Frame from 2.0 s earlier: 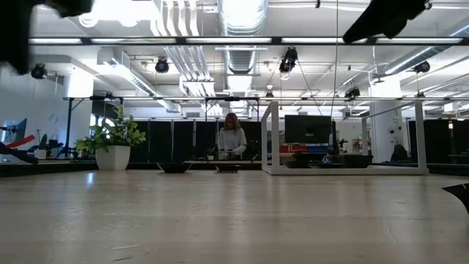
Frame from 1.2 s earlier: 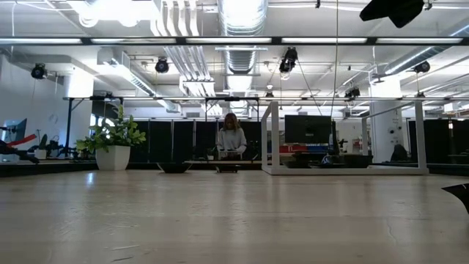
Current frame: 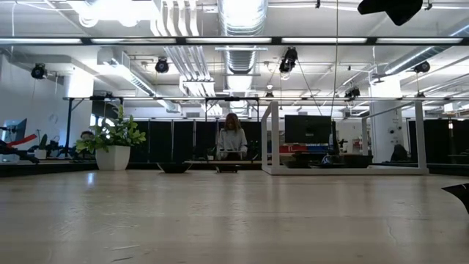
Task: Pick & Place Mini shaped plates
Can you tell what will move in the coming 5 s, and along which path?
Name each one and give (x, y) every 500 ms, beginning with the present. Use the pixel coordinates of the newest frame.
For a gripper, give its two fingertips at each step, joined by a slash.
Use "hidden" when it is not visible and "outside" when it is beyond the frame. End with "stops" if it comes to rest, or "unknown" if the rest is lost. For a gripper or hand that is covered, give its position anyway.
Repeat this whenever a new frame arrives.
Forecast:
black teardrop-shaped mini plate: hidden hidden hidden (207, 4) (256, 11) (273, 19) (286, 28) (292, 28) (294, 22) (295, 21) (303, 31)
robot's left gripper: outside outside outside outside (233, 1)/(233, 1) (245, 12)/(245, 12) (265, 18)/(265, 18) (266, 14)/(266, 14) (266, 12)/(266, 12) (264, 11)/(270, 12) outside
robot's right gripper: (361, 11)/(361, 11) (360, 11)/(360, 11) (351, 12)/(351, 12) (338, 4)/(338, 4) (331, 2)/(331, 2) (324, 0)/(324, 3) (314, 9)/(314, 12) (314, 14)/(314, 16) (315, 16)/(315, 17) (314, 16)/(314, 16) (317, 28)/(317, 28)

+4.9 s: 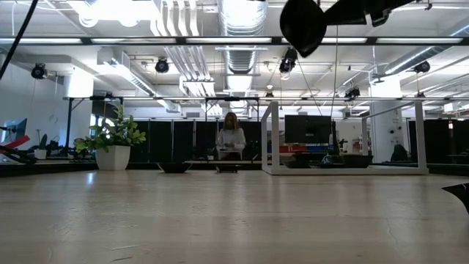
black teardrop-shaped mini plate: (303, 26) (307, 64) (311, 100) (307, 127) (298, 143) (297, 149) (299, 154) (300, 159) stops
robot's right gripper: (316, 23)/(316, 23) (319, 62)/(319, 62) (324, 97)/(324, 97) (311, 125)/(311, 125) (301, 138)/(301, 138) (303, 144)/(303, 144) (302, 144)/(303, 144) (311, 126)/(312, 125) (317, 64)/(317, 64) (365, 39)/(365, 39) (403, 59)/(403, 59)

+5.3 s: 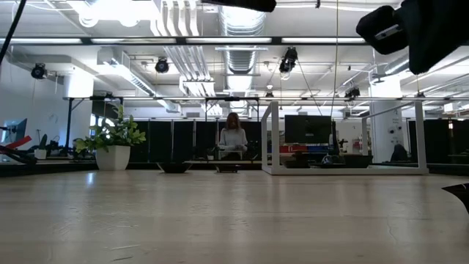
robot's left gripper: (265, 8)/(271, 8) (265, 31)/(267, 29) (264, 34)/(266, 31) stops
robot's right gripper: (416, 71)/(416, 71) (433, 123)/(432, 123) (436, 135)/(435, 135) (448, 134)/(448, 134) outside (467, 134)/(466, 134) (468, 134)/(468, 134) outside/(465, 133) outside/(451, 147) outside/(452, 177) outside/(457, 197)

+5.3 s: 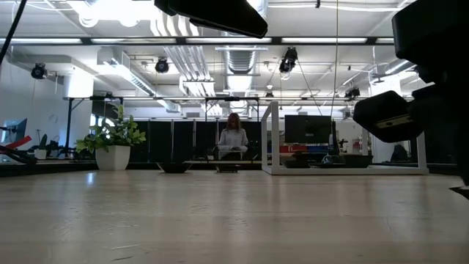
black pointed-corner mini plate: (468, 195) (466, 161) (381, 90) (343, 122) (334, 146) (330, 155) (328, 160) stops
robot's left gripper: (262, 35)/(264, 33) (261, 36)/(263, 34) (261, 36)/(263, 34) (261, 35)/(264, 34) (258, 33)/(263, 32) (258, 35)/(264, 34) (258, 35)/(264, 35) (258, 35)/(263, 35) (252, 38)/(257, 38) (208, 60)/(212, 63) (184, 111)/(184, 114)
robot's right gripper: outside outside (370, 86)/(370, 86) (335, 115)/(335, 115) (334, 143)/(334, 143) (324, 145)/(324, 145) (325, 152)/(325, 152) (327, 152)/(325, 152) (325, 123)/(324, 123) (331, 69)/(331, 70) (336, 34)/(336, 34)

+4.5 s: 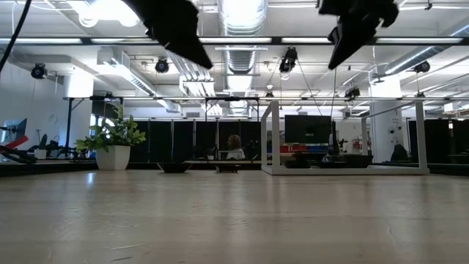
black rounded-square mini plate: (174, 167) (174, 167) (174, 167) (174, 167) (174, 167) (174, 167) (174, 167) (174, 167) (174, 166) (172, 165) (192, 139)
robot's left gripper: (208, 60)/(212, 63) (184, 111)/(184, 114) (168, 140)/(168, 143) (171, 147)/(171, 150) (167, 151)/(167, 155) (164, 154)/(164, 158) (164, 154)/(165, 158) (168, 151)/(170, 155) (172, 159)/(173, 163) (170, 161)/(170, 162) (185, 137)/(185, 137)
robot's right gripper: (331, 69)/(331, 70) (336, 34)/(336, 34) (337, 21)/(337, 21) (337, 22)/(337, 22) (337, 22)/(337, 22) (337, 22)/(337, 22) (337, 22)/(337, 22) (337, 22)/(337, 22) (337, 22)/(337, 22) (337, 22)/(337, 22) (333, 18)/(333, 18)

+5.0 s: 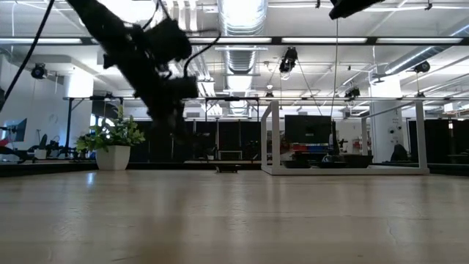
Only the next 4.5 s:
black rounded-square mini plate: (192, 139) (218, 80) (218, 62) (219, 70) (219, 73) (220, 69) (220, 65) (221, 61) stops
robot's left gripper: (185, 137)/(185, 137) (209, 82)/(209, 82) (207, 64)/(207, 64) (207, 83)/(207, 83) (206, 80)/(206, 80) (205, 80)/(205, 80) (204, 77)/(204, 77) (208, 67)/(208, 67) stops
robot's right gripper: (333, 18)/(333, 18) (294, 14)/(294, 14) (271, 14)/(271, 14) (243, 10)/(242, 12) (237, 38)/(239, 41) (237, 51)/(239, 52) stops

